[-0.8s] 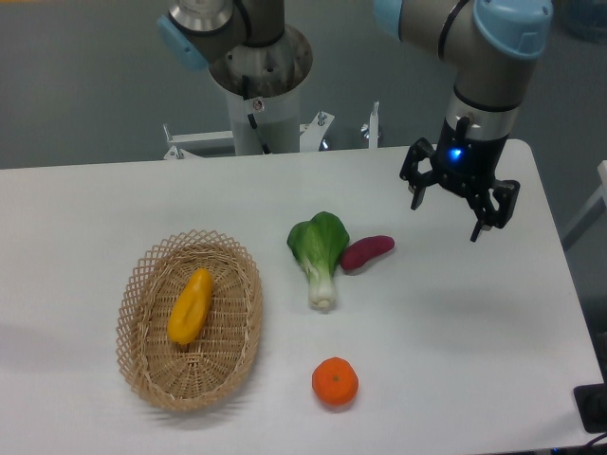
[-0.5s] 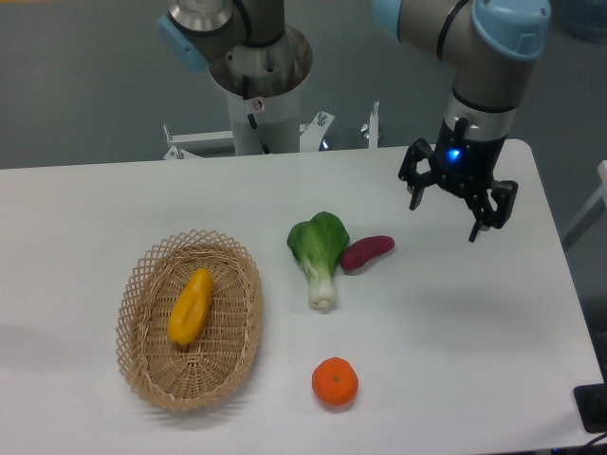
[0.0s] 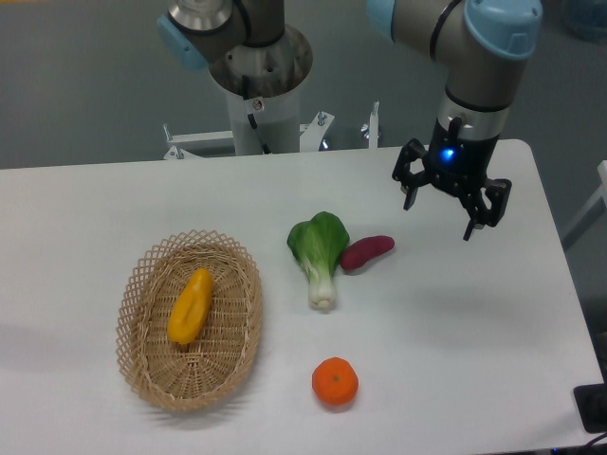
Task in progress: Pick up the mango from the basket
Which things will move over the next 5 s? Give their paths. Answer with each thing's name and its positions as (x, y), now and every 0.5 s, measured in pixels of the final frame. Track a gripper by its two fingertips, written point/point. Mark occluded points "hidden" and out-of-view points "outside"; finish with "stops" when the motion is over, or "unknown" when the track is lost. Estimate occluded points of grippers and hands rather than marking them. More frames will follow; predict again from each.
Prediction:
yellow mango: (191, 306) (191, 306) (191, 306) (191, 306) (191, 306) (191, 306) (191, 306) (191, 310) (210, 315) (288, 298) (370, 268)
gripper: (467, 236)/(412, 208) (434, 240)/(374, 216) (361, 254)/(300, 234) (275, 274)/(223, 254) (227, 308)/(178, 290) (214, 315)/(167, 297) (216, 317)/(172, 299) (202, 316)/(185, 310) (204, 321)/(185, 314) (297, 301)/(275, 294) (399, 270)/(377, 261)

